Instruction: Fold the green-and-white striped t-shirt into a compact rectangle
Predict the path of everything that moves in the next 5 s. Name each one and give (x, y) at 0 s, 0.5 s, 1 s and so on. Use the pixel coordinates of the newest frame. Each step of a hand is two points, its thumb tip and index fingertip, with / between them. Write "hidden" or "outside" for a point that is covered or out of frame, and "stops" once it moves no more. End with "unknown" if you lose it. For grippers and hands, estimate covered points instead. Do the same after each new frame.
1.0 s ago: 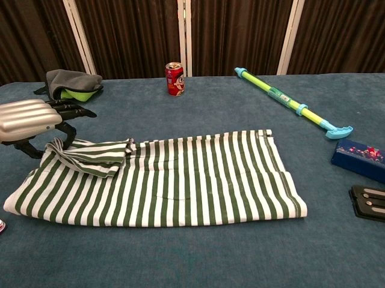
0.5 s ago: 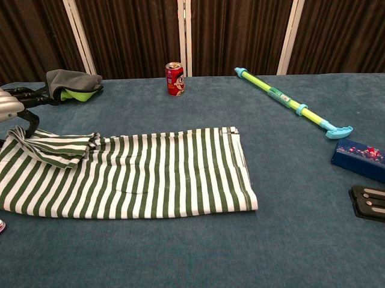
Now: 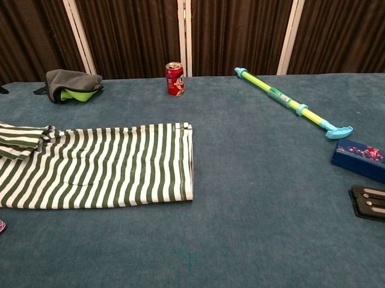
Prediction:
green-and-white striped t-shirt: (67, 167) (91, 163) (110, 161) (119, 162) (123, 162) (124, 164) stops
five-fingered robot hand: outside (18, 117)/(45, 100) (91, 128)/(115, 110) (117, 131)/(141, 114) (136, 133)/(156, 115) (149, 131)/(171, 96) (155, 126)/(182, 63) (142, 136)/(169, 70) (144, 154)/(175, 93) (167, 161)/(196, 100) (173, 157)/(200, 94)

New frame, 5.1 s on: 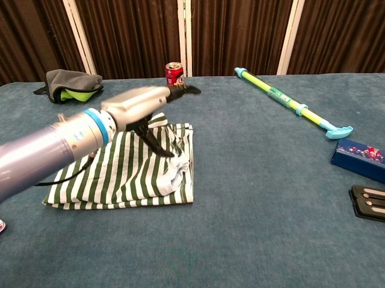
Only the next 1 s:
five-fingered robot hand: (174, 155)/(200, 92) (119, 101)/(140, 23) outside

